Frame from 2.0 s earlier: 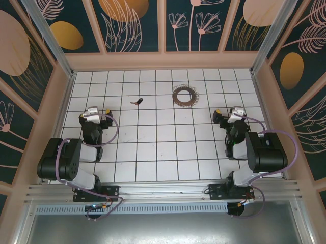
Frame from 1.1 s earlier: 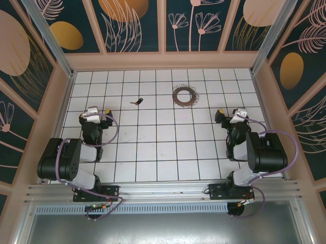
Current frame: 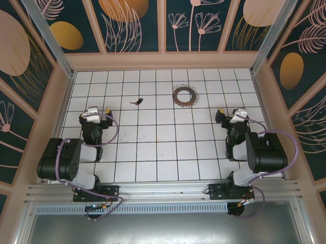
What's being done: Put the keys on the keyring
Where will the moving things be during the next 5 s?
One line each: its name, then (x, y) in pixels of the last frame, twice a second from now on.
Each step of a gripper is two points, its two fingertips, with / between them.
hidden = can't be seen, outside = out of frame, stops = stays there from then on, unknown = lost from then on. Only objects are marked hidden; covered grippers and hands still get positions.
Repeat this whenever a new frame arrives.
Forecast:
metal disc with keyrings: (185, 96) (185, 96) (185, 96) (185, 96) (185, 97) (184, 101) (184, 105) (182, 111) (178, 127) stops
robot's left gripper: (88, 112)/(106, 110) (83, 102)/(102, 99) (111, 99)/(126, 95) (123, 108)/(137, 105) (124, 109)/(138, 106) (124, 108)/(138, 105) (123, 106)/(136, 104) (122, 109)/(135, 107) (123, 112)/(136, 109) (124, 115)/(137, 113) (123, 114)/(136, 112)
robot's right gripper: (223, 109)/(240, 112) (227, 92)/(246, 98) (189, 86)/(206, 86) (176, 96)/(186, 93) (176, 100)/(181, 99) (177, 102)/(179, 102) (179, 106)/(179, 106) (179, 120)/(179, 120) (174, 135)/(174, 134) stops

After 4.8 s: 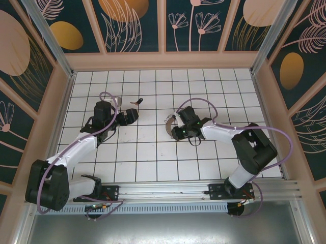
metal disc with keyrings: (178, 127) (178, 127) (178, 127) (178, 128) (178, 129) (177, 130) (174, 133) (171, 136) (168, 140) stops
robot's left gripper: (124, 115)/(136, 112) (123, 114)/(136, 112) (123, 115)/(136, 113) (123, 114)/(136, 112) (122, 114)/(135, 111) (126, 115)/(139, 113) (137, 116)/(150, 119) (140, 113)/(154, 122) (141, 102)/(156, 114) (137, 108)/(152, 121) (142, 116)/(153, 132)
robot's right gripper: (174, 134)/(176, 134) (174, 136)/(176, 135) (175, 137)/(178, 136) (174, 139)/(177, 138) (176, 139)/(176, 138) (177, 137)/(178, 137) (177, 133)/(177, 133) (171, 127)/(171, 127) (168, 130)/(168, 129) stops

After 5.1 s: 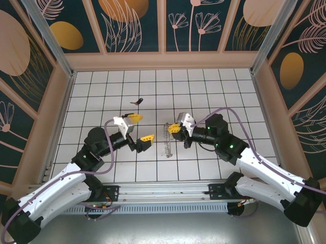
metal disc with keyrings: (168, 140) (168, 140) (169, 139) (173, 141) (174, 145) (173, 148) (171, 149) (170, 150) (170, 151) (166, 149) (168, 152)
robot's left gripper: (143, 118)/(154, 135) (151, 124)/(160, 141) (154, 127)/(162, 143) (156, 129)/(162, 142) (158, 131)/(161, 140) (164, 135)/(166, 140) (169, 138)/(170, 142) (171, 138)/(172, 142) (171, 140)/(171, 140) (167, 142)/(167, 142) (168, 144)/(168, 144)
robot's right gripper: (169, 130)/(169, 129) (174, 124)/(174, 124) (175, 125)/(175, 124) (176, 130)/(176, 130) (176, 134)/(176, 134) (175, 136)/(175, 135) (174, 138)/(174, 137) (173, 139)/(173, 139) (173, 139)/(173, 139) (178, 145)/(179, 138) (175, 148)/(175, 143)

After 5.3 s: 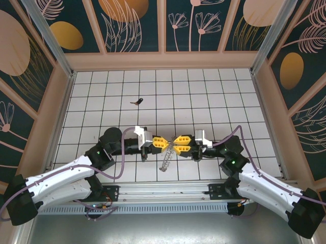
robot's left gripper: (168, 144)/(168, 144) (169, 144)/(169, 144) (167, 135)/(168, 137) (167, 141)/(167, 141) (166, 146)/(166, 146) (166, 146)/(166, 146) (167, 147)/(167, 147) (167, 145)/(168, 146) (166, 141)/(166, 143) (166, 143)/(166, 143) (165, 144)/(165, 144)
robot's right gripper: (174, 147)/(174, 142) (172, 144)/(172, 143) (168, 134)/(168, 133) (167, 140)/(167, 139) (170, 150)/(171, 141) (169, 150)/(169, 145) (169, 149)/(169, 146) (168, 146)/(168, 145) (167, 141)/(167, 141) (167, 143)/(167, 142) (170, 145)/(172, 137)

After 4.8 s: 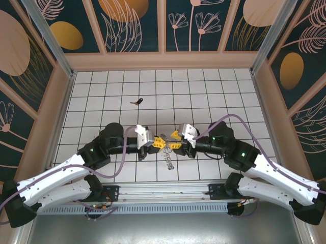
robot's right gripper: (169, 144)/(171, 137) (169, 147)/(171, 140) (167, 147)/(168, 141) (167, 147)/(168, 142) (168, 148)/(168, 143) (169, 148)/(170, 143) (169, 145)/(170, 140) (169, 147)/(170, 141) (168, 147)/(168, 142) stops

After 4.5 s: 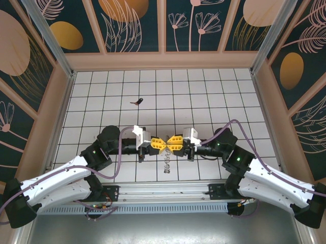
metal disc with keyrings: (167, 154) (166, 153) (165, 152) (165, 151) (165, 151) (163, 154) (161, 150) (165, 151) (157, 142) (133, 134) (120, 133)
robot's left gripper: (167, 146)/(167, 146) (166, 145)/(166, 145) (164, 138)/(165, 142) (162, 140)/(163, 142) (163, 142)/(163, 142) (163, 144)/(163, 145) (161, 141)/(161, 141) (163, 142)/(163, 142) (155, 130)/(155, 130) (130, 122)/(130, 122) (113, 125)/(113, 125)
robot's right gripper: (167, 146)/(167, 142) (167, 144)/(167, 143) (166, 139)/(166, 139) (165, 141)/(165, 141) (165, 143)/(167, 136) (172, 145)/(175, 136) (170, 144)/(173, 134) (167, 146)/(168, 137) (170, 120)/(178, 108) (162, 94)/(171, 89) (137, 96)/(146, 91)

